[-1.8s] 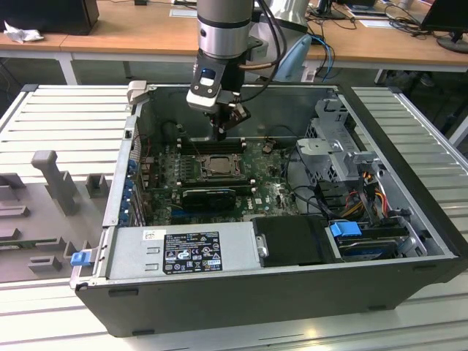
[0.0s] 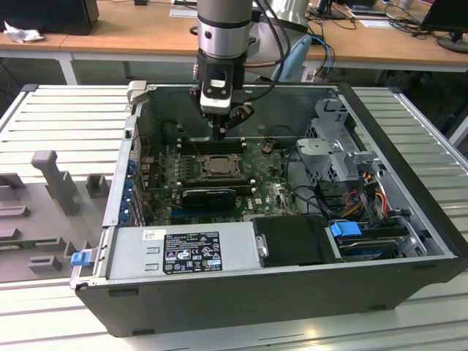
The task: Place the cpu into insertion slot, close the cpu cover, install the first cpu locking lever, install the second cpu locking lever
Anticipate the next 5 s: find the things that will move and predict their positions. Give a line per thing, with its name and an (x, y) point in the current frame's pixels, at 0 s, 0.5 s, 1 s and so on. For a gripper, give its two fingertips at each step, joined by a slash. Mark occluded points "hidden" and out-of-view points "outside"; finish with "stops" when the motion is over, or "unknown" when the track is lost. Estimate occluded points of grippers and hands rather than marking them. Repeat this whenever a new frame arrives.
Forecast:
gripper: (219, 140)/(218, 140) (218, 140)/(218, 140) (218, 140)/(218, 140) (218, 141)/(217, 141) (217, 141)/(217, 141) (210, 142)/(210, 142) (205, 145)/(205, 145) (200, 146)/(199, 146) (185, 147)/(185, 147) (182, 145)/(182, 145) (181, 140)/(181, 140)

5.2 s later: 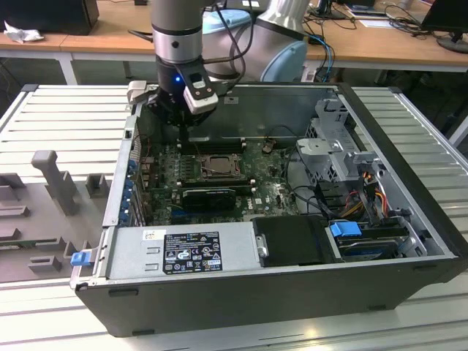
metal cpu locking lever: (195, 145) (200, 146) (205, 147) (211, 148) (216, 149) (216, 150) (216, 151) stops
gripper: (184, 140)/(183, 140) (196, 140)/(195, 140) (214, 139)/(214, 139) (216, 141)/(215, 141) (216, 144)/(216, 144) (218, 145)/(218, 145) (222, 145)/(222, 145) (224, 146)/(223, 146) (225, 148)/(225, 148) stops

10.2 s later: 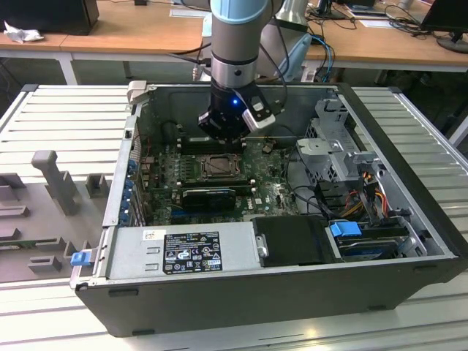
gripper: (227, 151)/(227, 151) (227, 153)/(227, 153) (228, 150)/(228, 150) (228, 150)/(228, 150) (229, 151)/(228, 152) (229, 153)/(229, 153) (229, 151)/(229, 151) (231, 160)/(230, 160) (231, 161)/(231, 161) (232, 168)/(232, 168) (225, 170)/(225, 170)

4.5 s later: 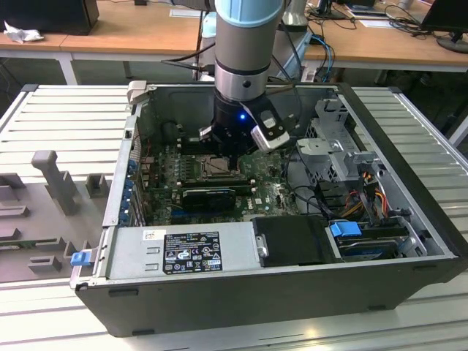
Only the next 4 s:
gripper: (232, 168)/(232, 168) (225, 170)/(225, 170) (216, 173)/(216, 173) (214, 177)/(213, 177) (209, 177)/(209, 177) (206, 178)/(206, 178) (201, 177)/(200, 177) stops

